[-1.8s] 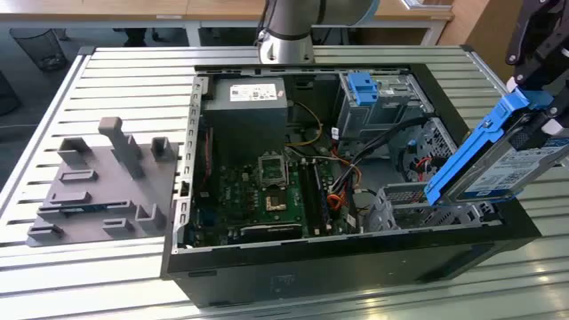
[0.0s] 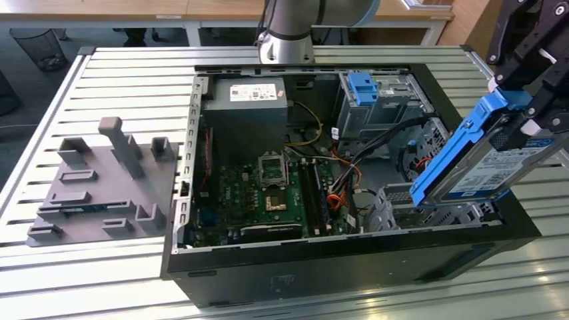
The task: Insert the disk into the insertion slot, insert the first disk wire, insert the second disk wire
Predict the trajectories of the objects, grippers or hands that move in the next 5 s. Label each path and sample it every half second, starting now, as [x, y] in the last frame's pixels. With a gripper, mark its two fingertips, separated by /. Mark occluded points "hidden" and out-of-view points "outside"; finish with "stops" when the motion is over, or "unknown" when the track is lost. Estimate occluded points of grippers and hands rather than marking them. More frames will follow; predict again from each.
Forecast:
hard disk in blue caddy: [499, 150] [495, 149] [492, 148] [489, 147] [488, 147] [487, 148] [486, 149] [485, 149] stops
gripper: [484, 121]/[501, 143] [482, 121]/[499, 143] [477, 117]/[493, 138] [475, 118]/[490, 139] [473, 119]/[489, 140] [473, 120]/[488, 140] [472, 120]/[487, 141] [471, 121]/[487, 142] [471, 122]/[486, 143] [470, 123]/[485, 144] [467, 127]/[482, 148]

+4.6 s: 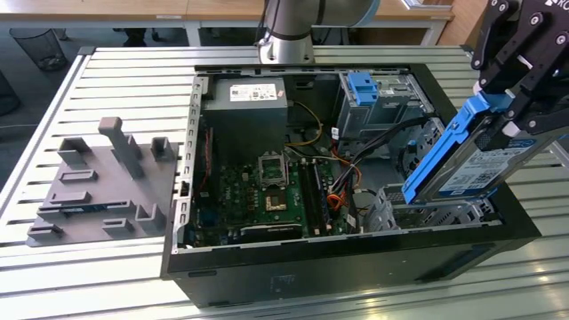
hard disk in blue caddy: [483, 151] [481, 152] [478, 152] [476, 153] [474, 153] [472, 153] [471, 153] [470, 153] [468, 153] stops
gripper: [470, 123]/[485, 144] [467, 127]/[482, 148] [465, 126]/[480, 147] [463, 126]/[477, 147] [460, 126]/[474, 146] [459, 127]/[472, 147] [457, 127]/[471, 147] [457, 127]/[470, 147] [455, 127]/[468, 147] stops

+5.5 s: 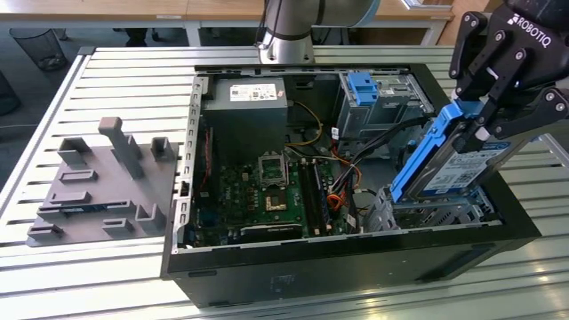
hard disk in blue caddy: [462, 153] [461, 153] [460, 153] [458, 154] [456, 154] [453, 155] [452, 157] [451, 158] stops
gripper: [450, 128]/[462, 147] [449, 127]/[461, 147] [447, 128]/[459, 147] [445, 129]/[457, 148] [443, 128]/[455, 147] [441, 130]/[453, 148] [440, 132]/[451, 151] stops

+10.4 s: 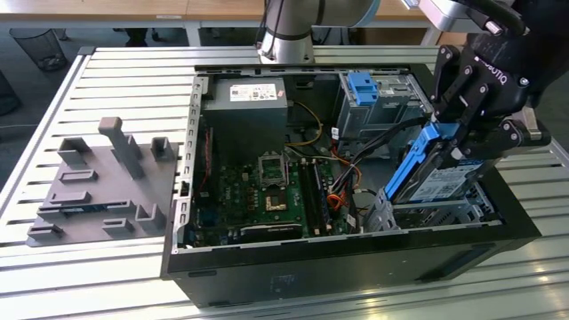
hard disk in blue caddy: [442, 169] [441, 170] [440, 170] [440, 171] [439, 172] [439, 173] [438, 174] [437, 175] stops
gripper: [431, 145]/[441, 163] [431, 146]/[441, 164] [430, 147]/[440, 165] [430, 148]/[440, 166] [429, 148]/[439, 167] [428, 149]/[438, 168] [428, 150]/[438, 169] [427, 151]/[437, 170] [426, 152]/[436, 171] stops

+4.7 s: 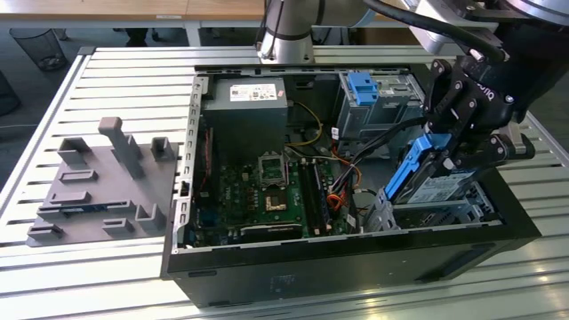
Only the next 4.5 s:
hard disk in blue caddy: [435, 177] [433, 179] [432, 180] [431, 183] [429, 185] [427, 187] [425, 189] [423, 193] [416, 207] [413, 216]
gripper: [425, 154]/[435, 172] [424, 156]/[434, 174] [423, 158]/[432, 176] [421, 160]/[431, 178] [420, 162]/[429, 180] [419, 164]/[427, 182] [417, 167]/[426, 184] [415, 167]/[425, 188] [413, 169]/[424, 192] [412, 173]/[421, 192]

